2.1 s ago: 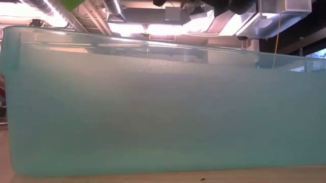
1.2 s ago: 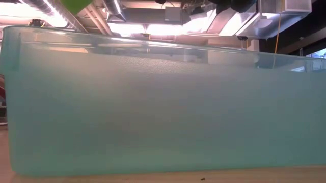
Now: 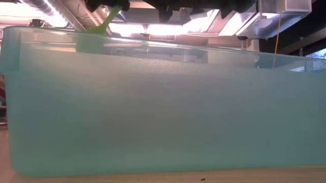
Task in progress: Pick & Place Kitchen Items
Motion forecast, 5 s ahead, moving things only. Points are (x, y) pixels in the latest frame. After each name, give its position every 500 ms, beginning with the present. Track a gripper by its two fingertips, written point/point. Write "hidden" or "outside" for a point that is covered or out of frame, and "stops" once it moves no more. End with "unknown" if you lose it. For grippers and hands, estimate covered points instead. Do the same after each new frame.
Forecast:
green spatula: (101, 28) (90, 20) (80, 33) (70, 47) (68, 56) (67, 64) (67, 72) (61, 73) (43, 65) (27, 71) (24, 66)
left gripper: (125, 9)/(116, 5) outside outside (81, 37)/(72, 41) (80, 45)/(71, 49) (77, 56)/(69, 58) (75, 66)/(67, 68) (69, 66)/(61, 69) (64, 55)/(56, 57) (47, 59)/(39, 61) (42, 60)/(35, 62)
right gripper: (139, 0)/(144, 1) (134, 1)/(140, 2) (139, 4)/(144, 6) (145, 7)/(147, 10) (146, 7)/(148, 11) stops

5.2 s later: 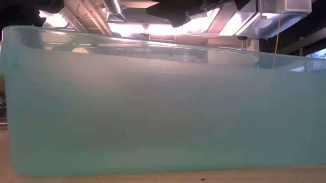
green spatula: (23, 64) (23, 67) (23, 67) (23, 74) (24, 83) (26, 96) (27, 104) stops
left gripper: (41, 60)/(33, 62) (38, 63)/(30, 65) (38, 63)/(30, 65) (40, 71)/(33, 73) (44, 81)/(36, 83) (48, 92)/(37, 94) (59, 91)/(44, 92) (79, 72)/(63, 74) (101, 65)/(85, 67) (124, 60)/(109, 63) (146, 54)/(131, 59)
right gripper: (146, 8)/(148, 13) (146, 8)/(148, 13) (146, 8)/(148, 13) (146, 8)/(148, 13) (146, 9)/(148, 13) (146, 9)/(148, 13) (151, 14)/(154, 19) (165, 27)/(167, 32) (175, 27)/(178, 33) (185, 24)/(188, 30) (194, 24)/(197, 30)

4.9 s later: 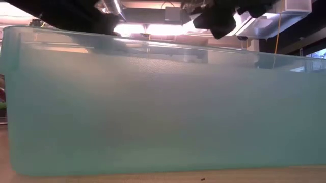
left gripper: (143, 56)/(127, 60) (158, 48)/(147, 55) (168, 47)/(158, 55) (161, 59)/(146, 68) (162, 57)/(146, 68) (159, 64)/(143, 73) (155, 71)/(140, 77) (151, 81)/(134, 85) (146, 90)/(129, 94) stops
right gripper: (193, 21)/(196, 27) (198, 37)/(203, 41) (200, 53)/(206, 56) (189, 66)/(198, 70) (187, 70)/(197, 75) (187, 73)/(198, 79) (186, 77)/(199, 82) (186, 79)/(199, 84) (188, 80)/(201, 85) (188, 90)/(201, 94) (193, 86)/(201, 89)

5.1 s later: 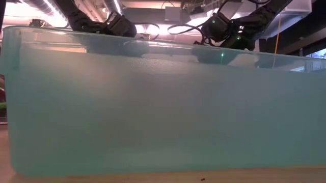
left gripper: (147, 91)/(130, 95) (137, 105)/(121, 107) (131, 115)/(115, 117) (128, 123)/(116, 124) (131, 118)/(124, 119) (136, 108)/(129, 109) (140, 97)/(133, 98) (144, 101)/(137, 102) (143, 114)/(136, 115) (143, 121)/(136, 122) (144, 122)/(137, 124)
right gripper: (194, 85)/(201, 88) (189, 78)/(195, 81) (187, 75)/(193, 78) (185, 74)/(192, 77) (184, 74)/(191, 77) (183, 74)/(189, 77) (182, 73)/(188, 76) (182, 74)/(188, 77) (184, 76)/(190, 79) stops

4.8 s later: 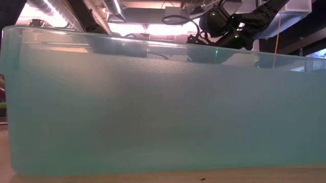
left gripper: (144, 122)/(137, 124) (146, 122)/(137, 124) (150, 119)/(135, 121) (150, 89)/(134, 93) (154, 103)/(139, 106) (160, 94)/(145, 98) (160, 94)/(145, 98) (151, 89)/(135, 92) (139, 83)/(124, 86) (127, 77)/(112, 79) (144, 104)/(128, 106)
right gripper: (184, 77)/(191, 80) (184, 77)/(191, 80) (183, 79)/(190, 82) (180, 90)/(187, 94) (181, 94)/(188, 97) (178, 94)/(185, 97) (179, 94)/(186, 97) (179, 92)/(186, 95) (179, 90)/(186, 93) (178, 88)/(185, 91) (178, 87)/(185, 90)

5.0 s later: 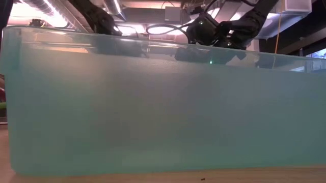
translucent teal plastic bin: (166, 104) (166, 104) (166, 104) (166, 104) (166, 104) (166, 104) (166, 104) (166, 104) (165, 101) (164, 96) (163, 93)
left gripper: (144, 104)/(128, 106) (145, 109)/(129, 111) (145, 110)/(131, 112) (145, 113)/(132, 115) (145, 118)/(134, 119) (148, 113)/(141, 114) (151, 108)/(144, 109) (155, 101)/(148, 103) (155, 97)/(148, 98) (152, 94)/(144, 95) (150, 91)/(142, 93)
right gripper: (178, 87)/(185, 90) (179, 87)/(186, 90) (180, 87)/(187, 90) (180, 87)/(187, 90) (180, 87)/(187, 90) (180, 87)/(187, 90) (180, 87)/(187, 90) (182, 88)/(190, 91) (187, 88)/(195, 91) (194, 88)/(202, 91) (200, 87)/(208, 90)

